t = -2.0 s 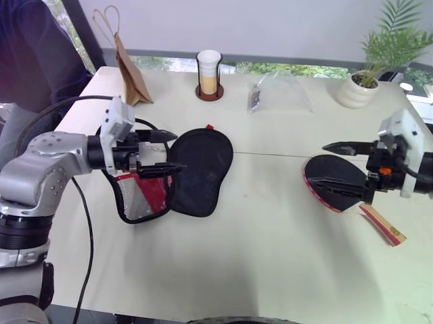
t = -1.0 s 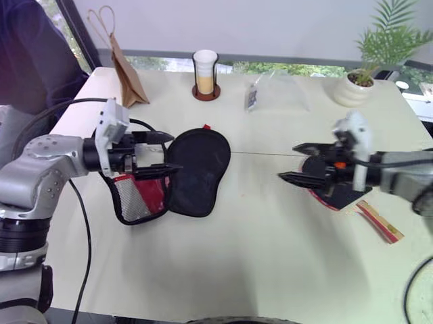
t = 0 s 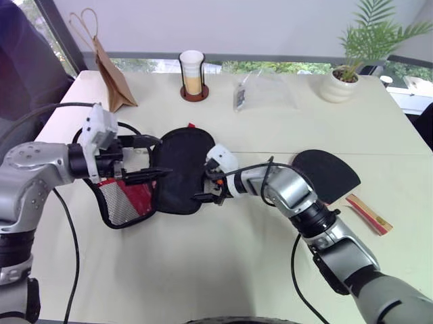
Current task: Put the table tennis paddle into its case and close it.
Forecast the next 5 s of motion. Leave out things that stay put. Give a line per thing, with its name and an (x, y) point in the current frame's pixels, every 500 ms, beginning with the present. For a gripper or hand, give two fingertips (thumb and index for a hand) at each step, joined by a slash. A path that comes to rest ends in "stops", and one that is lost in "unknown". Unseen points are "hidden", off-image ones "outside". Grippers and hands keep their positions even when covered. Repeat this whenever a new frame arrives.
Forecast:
black table tennis paddle: (332, 186) (338, 188) (339, 189) (341, 190) (342, 190) (342, 190) (332, 175) (298, 161) (265, 172) (261, 174) (259, 177)
black and red paddle case: (148, 173) (163, 181) (214, 209) (233, 207) stops
fluffy blue zipper charm: (103, 145) (118, 151) (165, 173) (180, 178) stops
left gripper: (162, 142)/(173, 171) (163, 142)/(174, 171) (170, 141)/(180, 170) (177, 142)/(186, 171) (187, 144)/(195, 175) (198, 145)/(204, 176) (205, 145)/(209, 176) (210, 146)/(214, 176) (211, 148)/(215, 179) (203, 151)/(209, 182) (168, 158)/(174, 187)
right gripper: (202, 177)/(191, 197) (218, 187)/(218, 190) (276, 204)/(276, 208) (305, 197)/(302, 203) (367, 187)/(346, 210) (374, 203)/(359, 217) (355, 197)/(349, 203) (318, 185)/(312, 191) (282, 194)/(277, 199) (278, 189)/(272, 195) (284, 163)/(269, 176)

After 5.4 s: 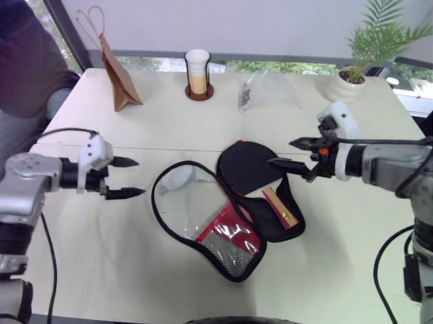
black table tennis paddle: (256, 179) (258, 179) (259, 179) (260, 179) (262, 185) (265, 193) (265, 215) stops
black and red paddle case: (229, 209) (238, 204) (250, 198) (262, 192) (264, 197) (266, 204) (267, 228) (264, 229) stops
fluffy blue zipper charm: (177, 178) (178, 177) (180, 176) (181, 176) (186, 176) (192, 176) (197, 179) stops
left gripper: (139, 163)/(146, 191) (171, 167)/(173, 196) (196, 157)/(197, 187) (221, 147)/(221, 178) (214, 148)/(219, 179) (210, 148)/(217, 179) (213, 151)/(219, 182) (217, 151)/(222, 182) (198, 156)/(203, 185) (196, 161)/(200, 190) (199, 165)/(202, 194)
right gripper: (288, 143)/(267, 161) (295, 155)/(274, 170) (298, 173)/(279, 186) (302, 192)/(284, 202) (292, 202)/(283, 210) (285, 214)/(282, 218) (281, 245)/(279, 249) (280, 243)/(274, 248) (299, 188)/(283, 204) (286, 180)/(271, 202) (264, 186)/(253, 211)

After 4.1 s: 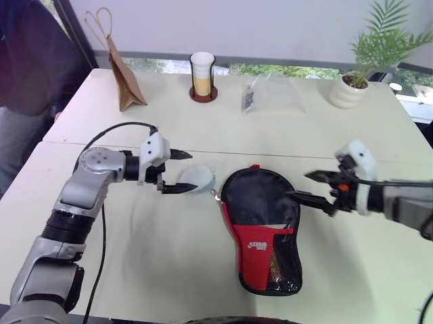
fluffy blue zipper charm: (197, 180) (198, 179) (199, 178) (209, 168) (224, 152) (252, 141) (291, 151) (313, 159) (315, 167) (318, 176) (319, 176)
left gripper: (193, 157)/(198, 186) (197, 162)/(200, 191) (200, 166)/(202, 195) (211, 162)/(212, 182) (224, 152)/(224, 161) (252, 145)/(252, 148) (288, 154)/(288, 158) (299, 159)/(298, 167) (278, 158)/(275, 175) (257, 156)/(252, 183) (270, 189)/(266, 216)
right gripper: (304, 175)/(286, 194) (282, 181)/(268, 204) (260, 188)/(250, 213) (254, 190)/(244, 216) (253, 190)/(242, 216) (251, 190)/(239, 216) (248, 195)/(237, 221) (253, 195)/(241, 221) (273, 184)/(260, 210) (292, 173)/(278, 198) (334, 149)/(311, 168)

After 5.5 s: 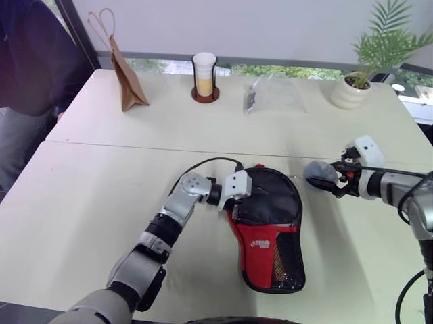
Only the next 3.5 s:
fluffy blue zipper charm: (320, 176) (323, 176) (332, 195) (346, 226) (338, 263) (343, 287) (349, 266) (348, 252)
left gripper: (270, 193)/(267, 219) (273, 192)/(270, 217) (275, 189)/(273, 217) (276, 188)/(273, 216) stops
right gripper: (324, 165)/(306, 180) (315, 175)/(311, 178) (326, 195)/(323, 198) (340, 225)/(338, 228) (332, 264)/(329, 266) (336, 286)/(332, 292) (346, 254)/(337, 274) (350, 226)/(338, 261)
human hand: (61, 115)/(58, 121) (64, 115)/(60, 122) (68, 115)/(64, 122) (9, 101)/(20, 119) outside outside outside outside

